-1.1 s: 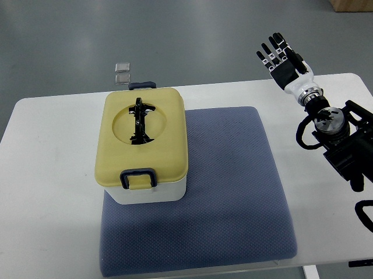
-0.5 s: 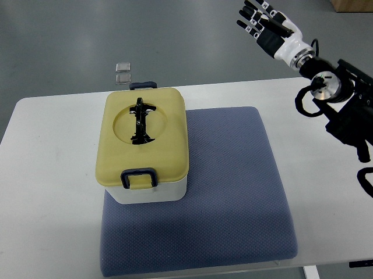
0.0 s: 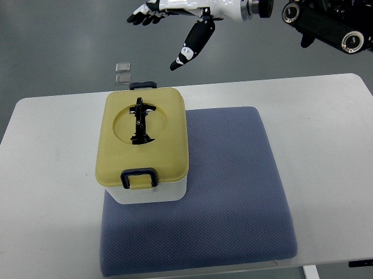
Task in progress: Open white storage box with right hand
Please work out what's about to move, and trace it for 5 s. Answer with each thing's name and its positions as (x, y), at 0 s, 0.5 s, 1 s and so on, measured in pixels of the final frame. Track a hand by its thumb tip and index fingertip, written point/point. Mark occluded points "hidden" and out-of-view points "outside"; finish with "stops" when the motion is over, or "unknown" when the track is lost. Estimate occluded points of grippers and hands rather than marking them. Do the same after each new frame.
yellow box lid with black handle: (142, 137) (142, 137) (142, 137) (142, 137) (155, 112) (172, 80) (257, 86) (276, 121) (247, 133) (237, 144) (237, 147)
white and black robot hand: (172, 69)/(128, 20) (172, 110)/(117, 92) (161, 120)/(117, 110) (152, 120)/(129, 121) (167, 89)/(149, 91) (188, 50)/(171, 51) (272, 61)/(258, 62) (289, 102)/(275, 100) (260, 115)/(245, 113) (248, 123)/(229, 120) (264, 116)/(231, 95)

